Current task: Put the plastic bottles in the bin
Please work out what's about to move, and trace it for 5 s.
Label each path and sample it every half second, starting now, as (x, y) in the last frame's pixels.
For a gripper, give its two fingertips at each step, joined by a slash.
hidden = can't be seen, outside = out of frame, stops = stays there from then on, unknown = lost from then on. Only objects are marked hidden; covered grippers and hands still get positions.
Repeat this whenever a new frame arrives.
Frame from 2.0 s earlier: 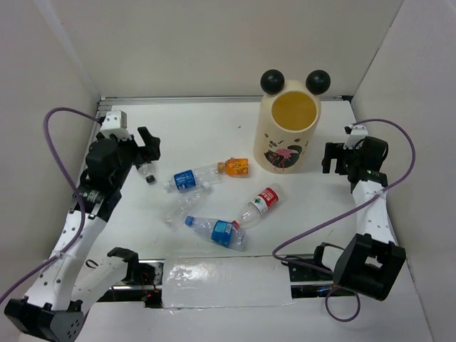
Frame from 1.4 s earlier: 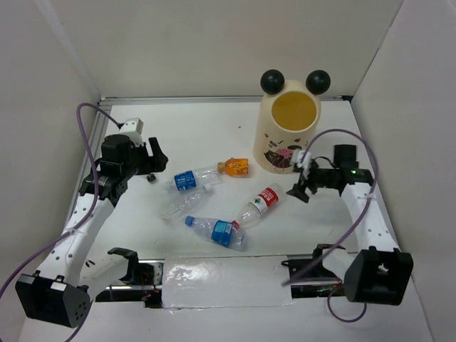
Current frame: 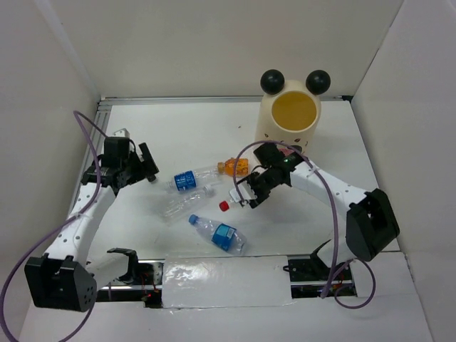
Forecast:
red-label bottle with red cap: (249, 192) (256, 140) (278, 126) (290, 124) (282, 127) (282, 127) (282, 127) hidden hidden hidden (281, 126)
small bottle with black cap: (145, 168) (145, 168) (145, 168) (145, 168) (145, 168) (147, 162) (186, 120) (284, 96) (304, 100) hidden hidden
robot's left gripper: (134, 178)/(156, 169) (119, 168)/(139, 155) (125, 170)/(144, 157) (127, 173)/(146, 161) (130, 173)/(149, 162) (137, 166)/(151, 159) (191, 103)/(206, 103) (287, 97)/(301, 107) (295, 92)/(313, 102) (295, 83)/(320, 97) (213, 117)/(242, 129)
robot's right gripper: (248, 201)/(241, 190) (242, 146)/(242, 131) (275, 108)/(280, 92) (278, 114)/(285, 86) (296, 127)/(306, 96) (294, 141)/(303, 114) (299, 147)/(305, 137) (297, 175)/(297, 175) (295, 187)/(299, 179) (290, 202)/(297, 180) (258, 227)/(255, 211)

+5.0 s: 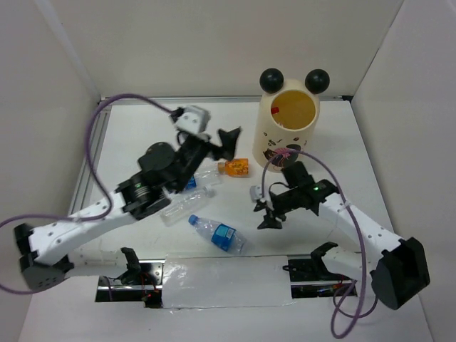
blue-label bottle with blue cap: (219, 234) (218, 235) (217, 236) (212, 233) (237, 172) (280, 96) (286, 99) (288, 108) (282, 121) hidden hidden
blue-label bottle with white cap: (193, 179) (193, 179) (193, 179) (193, 179) (192, 177) (192, 177) (192, 177) (192, 177) (193, 177) (193, 179) (192, 168)
robot's left gripper: (213, 117)/(241, 129) (157, 185)/(182, 186) (132, 190)/(158, 187) (130, 194)/(156, 191) (145, 194)/(171, 194) (165, 200)/(190, 200) (176, 209)/(199, 202) (178, 186)/(203, 187) (187, 165)/(204, 179) (204, 160)/(215, 175) (204, 165)/(210, 173)
robot's right gripper: (258, 227)/(255, 211) (218, 230)/(218, 210) (211, 244)/(215, 224) (206, 236)/(206, 233) (226, 174)/(226, 165) (273, 92)/(277, 84) (276, 101)/(290, 81) (279, 100)/(295, 74) (281, 130)/(286, 116) (283, 151)/(289, 136) (283, 153)/(290, 137)

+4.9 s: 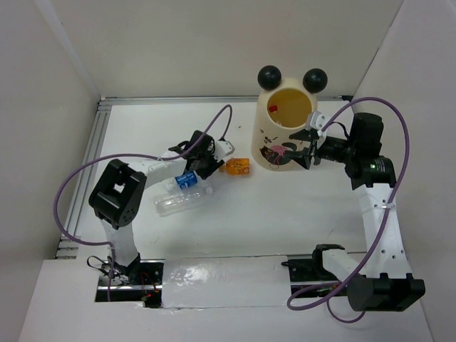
blue-label bottle with white cap: (194, 178) (185, 138) (257, 98) (299, 91) (305, 100) (292, 116) (284, 125) (284, 125) (284, 125) hidden (284, 125)
small orange bottle: (235, 167) (235, 167) (235, 167) (235, 167) (235, 167) (235, 167) (235, 167) (235, 167) (237, 167) (231, 142) (265, 94)
robot's left gripper: (205, 166)/(210, 174) (195, 120)/(204, 126) (258, 81)/(267, 93) (299, 73)/(308, 85) (305, 88)/(315, 96) (296, 78)/(320, 101) (167, 152)/(193, 160) (170, 184)/(192, 196) (176, 191)/(196, 205) (175, 185)/(194, 201) (183, 191)/(200, 207)
robot's right gripper: (283, 153)/(290, 136) (285, 156)/(289, 147) (287, 175)/(287, 175) (287, 191)/(287, 191) (289, 191)/(289, 190) (281, 204)/(287, 183) (241, 200)/(239, 178) (222, 175)/(222, 155) (229, 173)/(228, 162) (220, 158)/(218, 147) (252, 96)/(257, 81)

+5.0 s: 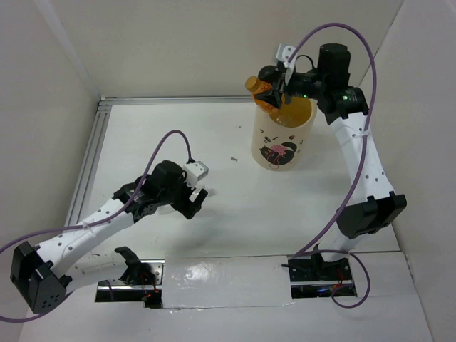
small orange bottle: (264, 94) (291, 99) (292, 120) (291, 123) (291, 123) (291, 123) (291, 123) (291, 123) (291, 123) hidden hidden
clear unlabelled bottle: (183, 199) (183, 199) (183, 199) (191, 200) (217, 170) (272, 100) (296, 77) (296, 83) (297, 87) (294, 104) (294, 123)
robot's left gripper: (183, 191)/(200, 207) (180, 189)/(197, 205) (178, 190)/(195, 206) (186, 187)/(199, 202) (216, 149)/(229, 161) (271, 74)/(288, 90) (295, 62)/(317, 72) (289, 71)/(309, 80) (290, 73)/(309, 83) (293, 83)/(315, 98) (299, 95)/(321, 112)
robot's right gripper: (253, 96)/(257, 81) (286, 105)/(289, 92) (285, 116)/(290, 90) (295, 135)/(301, 106) (298, 145)/(299, 140) (294, 185)/(294, 185) (295, 193)/(295, 192) (296, 194)/(296, 194) (295, 196)/(296, 196) (295, 198)/(295, 197) (295, 200)/(295, 195)

